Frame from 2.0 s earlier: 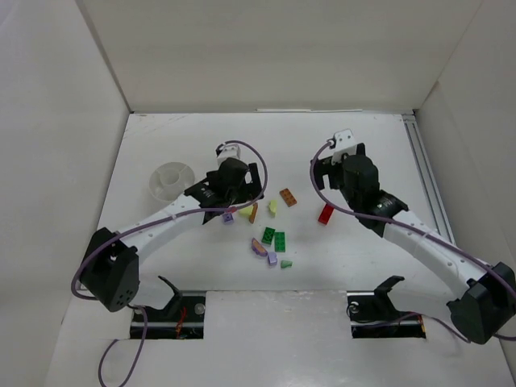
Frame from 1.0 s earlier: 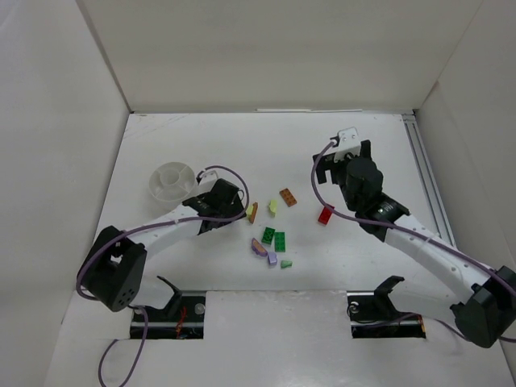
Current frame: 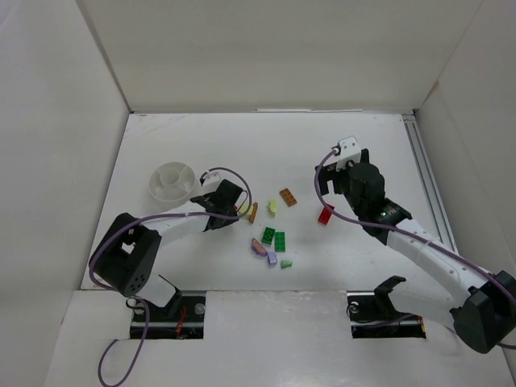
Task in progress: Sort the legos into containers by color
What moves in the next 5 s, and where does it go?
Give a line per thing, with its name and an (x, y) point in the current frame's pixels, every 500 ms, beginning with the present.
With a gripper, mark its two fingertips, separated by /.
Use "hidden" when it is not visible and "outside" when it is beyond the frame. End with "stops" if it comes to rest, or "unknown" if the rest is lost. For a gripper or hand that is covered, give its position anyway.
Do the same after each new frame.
robot's left gripper: (222, 220)/(230, 217) (201, 200)/(209, 195) (141, 179)/(147, 171) (144, 178)/(150, 170) (144, 183)/(161, 163) (214, 188)/(240, 178) (237, 248)/(263, 241) (247, 248)/(262, 242) (251, 246)/(257, 244) (176, 182)/(180, 177) (132, 174)/(136, 169)
robot's right gripper: (321, 172)/(350, 162) (321, 175)/(349, 164) (321, 175)/(349, 165) (321, 176)/(348, 166) (321, 176)/(349, 166) (325, 189)/(352, 178) (337, 202)/(365, 197) (343, 204)/(372, 202) stops

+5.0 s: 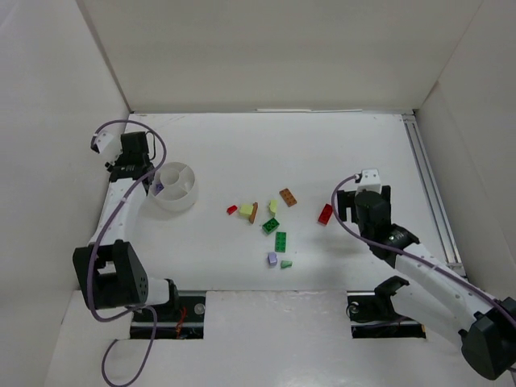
robot's left gripper: (132, 174)/(136, 169) (138, 174)/(142, 169) (143, 176)/(147, 172) (140, 182)/(152, 171) (223, 177)/(250, 173) (266, 245)/(288, 251) (266, 254)/(278, 256) (258, 245)/(265, 245) (170, 170)/(175, 165) (141, 167)/(146, 163) (146, 172)/(152, 168)

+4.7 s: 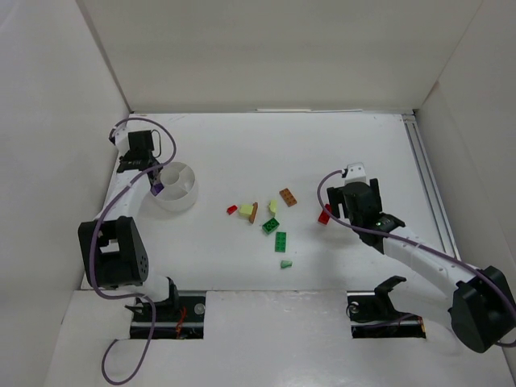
large red brick: (326, 214) (326, 214) (326, 214) (326, 214) (325, 215) hidden hidden (288, 195) (285, 196) (282, 196) (282, 193)
robot's left gripper: (145, 173)/(150, 168) (147, 175)/(154, 169) (139, 172)/(163, 154) (171, 167)/(197, 153) (174, 167)/(199, 154) (178, 167)/(203, 154) (240, 173)/(259, 175) (271, 183)/(284, 190) (282, 190)/(288, 193) (283, 188)/(287, 190) (283, 183)/(287, 185)
robot's right gripper: (339, 202)/(367, 197) (339, 202)/(367, 196) (338, 200)/(366, 195) (325, 209)/(351, 207) (315, 215)/(338, 213) (317, 215)/(324, 214) (294, 198)/(299, 191) (285, 201)/(289, 193) (282, 199)/(285, 191) (280, 199)/(283, 192) (281, 195)/(285, 187)

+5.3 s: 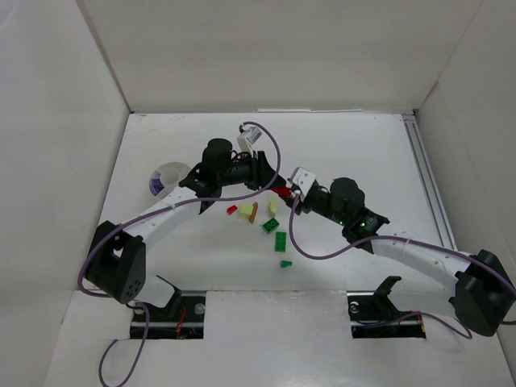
large red brick: (281, 191) (264, 180) (223, 168) (180, 175) (178, 187) (177, 191) hidden hidden hidden hidden hidden
robot's left gripper: (280, 180)/(285, 181) (270, 172)/(277, 172) (216, 154)/(224, 152) (171, 165)/(179, 160) (168, 180)/(176, 175) (166, 182)/(174, 177) (169, 186)/(177, 182) (163, 186)/(184, 174) (210, 189)/(231, 182) (224, 213)/(240, 200) (224, 212)/(236, 202)
robot's right gripper: (278, 195)/(286, 179) (275, 200)/(289, 175) (291, 192)/(310, 166) (301, 191)/(319, 168) (299, 195)/(315, 173) (299, 195)/(315, 172) (300, 195)/(316, 172) (299, 196)/(314, 174) (302, 195)/(318, 174) (305, 194)/(322, 174) (307, 192)/(325, 173)

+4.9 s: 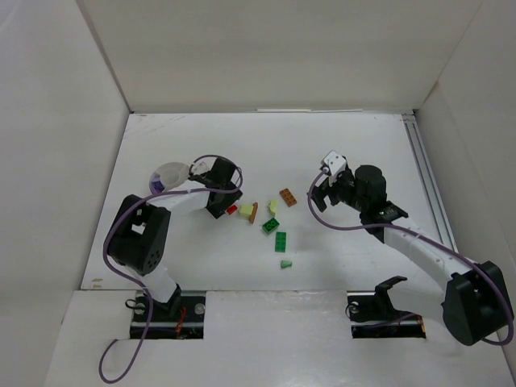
small red brick: (231, 210) (231, 210) (231, 210) hidden hidden hidden hidden hidden hidden hidden (172, 198)
robot's left gripper: (225, 211)/(237, 200) (223, 210)/(235, 203) (229, 210)/(240, 204) (236, 211)/(244, 209) (237, 210)/(242, 209) (237, 206)/(241, 205) (220, 194)/(224, 192) (174, 190)/(177, 187) (170, 193)/(173, 189) (167, 198)/(185, 179) (244, 197)/(269, 201)
robot's right gripper: (307, 192)/(325, 173) (309, 191)/(327, 172) (309, 191)/(327, 173) (308, 191)/(327, 173) (308, 191)/(327, 173) (309, 191)/(328, 173) (310, 190)/(329, 172) (312, 190)/(330, 172) (312, 189)/(330, 172) (310, 192)/(328, 174) (321, 194)/(342, 179)

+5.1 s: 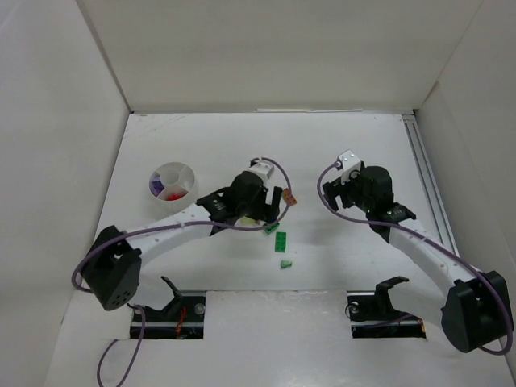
short dark green brick: (271, 226) (271, 226) (269, 227) (268, 227) hidden hidden hidden hidden hidden hidden (189, 185)
robot's left gripper: (253, 203)/(277, 211) (272, 213)/(287, 222) (268, 218)/(277, 223) (265, 217)/(273, 220) (217, 172)/(226, 170) (182, 168)/(190, 165) (180, 170)/(189, 166) (176, 166)/(184, 162) (174, 170)/(185, 165) (201, 165)/(230, 160) (279, 224)/(302, 233)
robot's right gripper: (324, 194)/(346, 181) (346, 197)/(371, 188) (349, 196)/(374, 187) (349, 196)/(374, 187) (349, 196)/(374, 186) (349, 197)/(374, 188) (350, 197)/(375, 188) (350, 196)/(376, 187) (351, 195)/(376, 186) (351, 195)/(377, 185) (358, 191)/(387, 186)

